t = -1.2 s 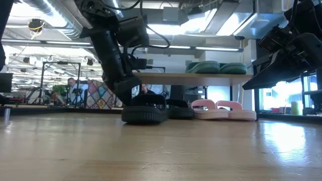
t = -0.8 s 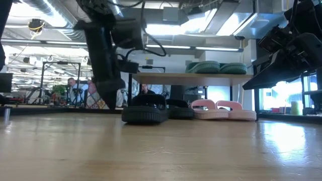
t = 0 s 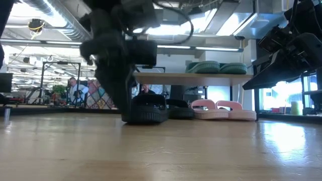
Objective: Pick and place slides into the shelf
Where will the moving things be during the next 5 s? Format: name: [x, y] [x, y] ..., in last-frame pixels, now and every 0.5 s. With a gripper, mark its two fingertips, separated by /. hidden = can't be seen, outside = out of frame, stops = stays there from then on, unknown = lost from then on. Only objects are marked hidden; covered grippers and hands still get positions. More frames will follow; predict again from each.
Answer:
robot's left gripper: [130, 115]/[129, 114] [146, 120]/[147, 120] [148, 117]/[148, 117] [146, 115]/[147, 115] [148, 115]/[149, 115] [151, 104]/[152, 105] [150, 106]/[152, 108] [148, 107]/[149, 109] [151, 91]/[151, 91] [137, 42]/[137, 40] [109, 39]/[108, 37]
robot's right gripper: [244, 83]/[238, 87] [244, 83]/[238, 87] [245, 85]/[239, 88] [245, 85]/[239, 88] [245, 85]/[239, 88] [245, 85]/[239, 88] [245, 85]/[239, 88] [245, 85]/[239, 89] [244, 83]/[238, 87] [235, 65]/[231, 68] [241, 46]/[237, 52]

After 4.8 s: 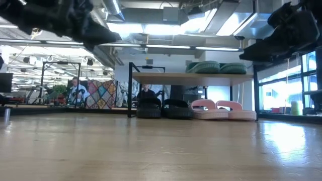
robot's left gripper: [118, 39]/[117, 36] [98, 41]/[97, 38] [93, 43]/[92, 40] [89, 47]/[88, 45] stops
robot's right gripper: [239, 52]/[235, 57] [246, 51]/[242, 56] [252, 48]/[246, 53] [252, 48]/[246, 52] [252, 48]/[246, 52] [251, 48]/[246, 53] [244, 53]/[242, 57] stops

